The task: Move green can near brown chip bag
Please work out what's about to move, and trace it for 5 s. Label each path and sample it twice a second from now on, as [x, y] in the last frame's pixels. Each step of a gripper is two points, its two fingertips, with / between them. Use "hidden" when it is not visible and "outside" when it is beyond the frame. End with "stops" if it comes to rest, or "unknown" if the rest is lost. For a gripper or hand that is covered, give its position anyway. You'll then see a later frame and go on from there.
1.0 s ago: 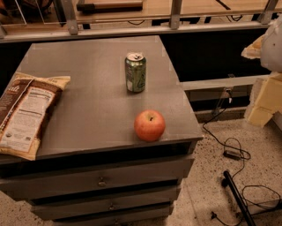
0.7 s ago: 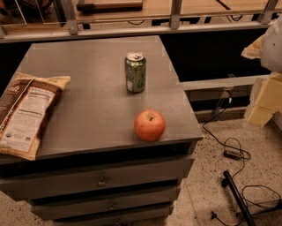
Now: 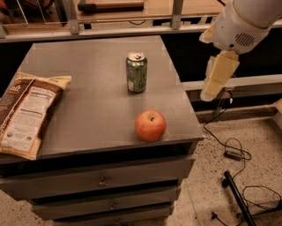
green soda can: [136, 72] [136, 72] [136, 72] [135, 73] [127, 74] [117, 74] [106, 75] [86, 87] [71, 98] [70, 102] [70, 102]
robot gripper: [205, 98]/[200, 40] [169, 84]/[164, 36] [145, 83]/[140, 38] [132, 80]/[129, 51] [121, 79]/[117, 56] [110, 79]/[105, 57] [99, 79]/[93, 58] [77, 91]/[70, 70] [61, 104]/[54, 81] [60, 110]/[52, 84] [61, 115]/[51, 77]

